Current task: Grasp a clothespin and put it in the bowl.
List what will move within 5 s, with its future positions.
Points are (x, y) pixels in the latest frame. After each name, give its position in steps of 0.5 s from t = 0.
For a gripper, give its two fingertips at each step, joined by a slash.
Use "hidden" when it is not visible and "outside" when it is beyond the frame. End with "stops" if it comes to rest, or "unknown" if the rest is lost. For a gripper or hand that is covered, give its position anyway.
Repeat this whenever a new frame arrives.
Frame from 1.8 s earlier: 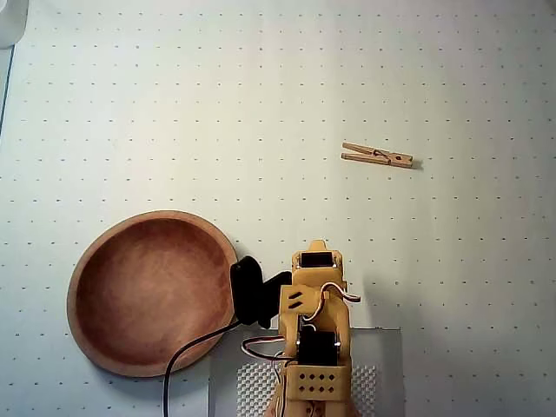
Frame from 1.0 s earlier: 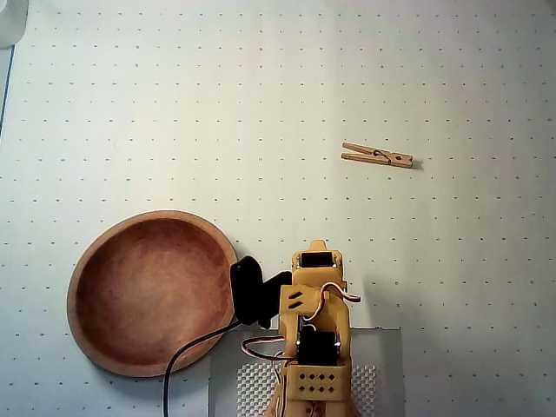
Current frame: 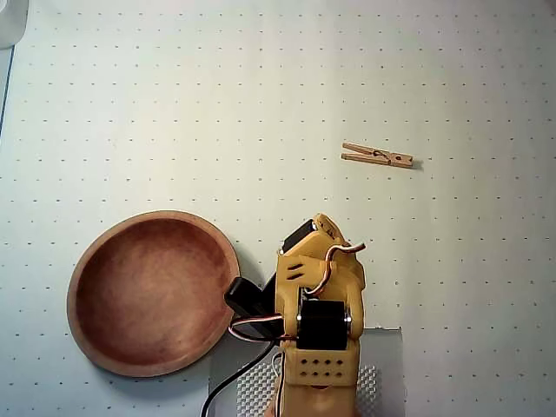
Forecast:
gripper: (327, 220)/(327, 220) (331, 220)/(330, 220) (363, 229)/(363, 229) (387, 238)/(387, 238) (382, 172)/(382, 172) (392, 153)/(392, 153) (392, 157)/(392, 157) (382, 162)/(382, 162) (382, 164)/(382, 164) (380, 167)/(380, 167) (362, 164)/(362, 164)

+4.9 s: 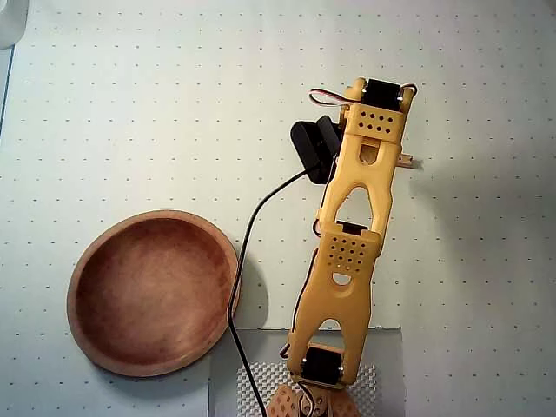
gripper: (366, 165)/(366, 165) (335, 160)/(335, 160) (331, 161)/(326, 139) (341, 162)/(338, 114) (342, 164)/(342, 117) (342, 157)/(342, 110) (356, 152)/(353, 103) (387, 159)/(389, 111) (396, 180)/(400, 134) (397, 182)/(400, 137) (396, 187)/(394, 141)

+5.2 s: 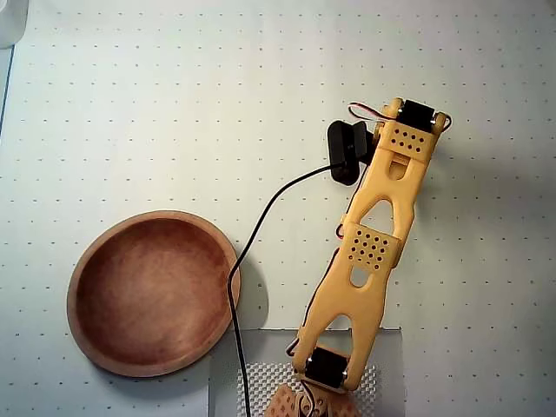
gripper: (396, 187)/(393, 141) (396, 186)/(395, 174) (396, 187)/(395, 179) (404, 159)/(404, 150) (394, 136)/(392, 126) (391, 153)/(386, 142) (341, 169)/(332, 164) (267, 198)/(256, 198) (237, 240)/(227, 244) (214, 253)/(205, 258) (199, 279)/(190, 286)

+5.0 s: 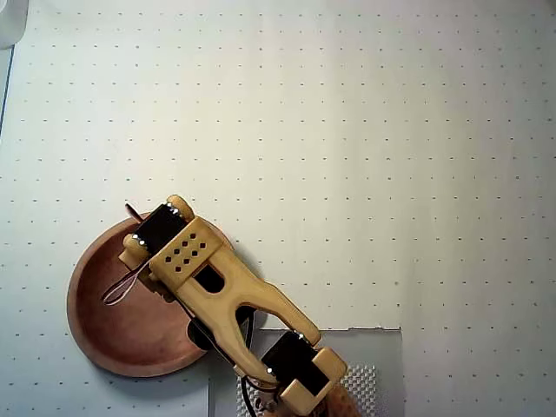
gripper: (199, 279)/(190, 286) (187, 272)/(179, 279) (156, 277)/(149, 284) (147, 296)/(140, 304) (161, 281)/(154, 288) (162, 281)/(132, 309) (152, 270)/(119, 297) (166, 233)/(121, 242) (253, 163)/(226, 129) (278, 146)/(278, 146) (319, 153)/(319, 153)

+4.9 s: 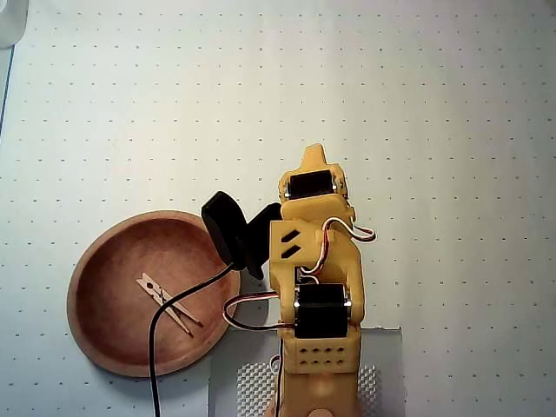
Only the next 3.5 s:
gripper: (317, 148)/(317, 148) (319, 174)/(319, 174) (316, 200)/(316, 200) (313, 219)/(313, 219) (312, 238)/(312, 238) (313, 244)/(313, 244) stops

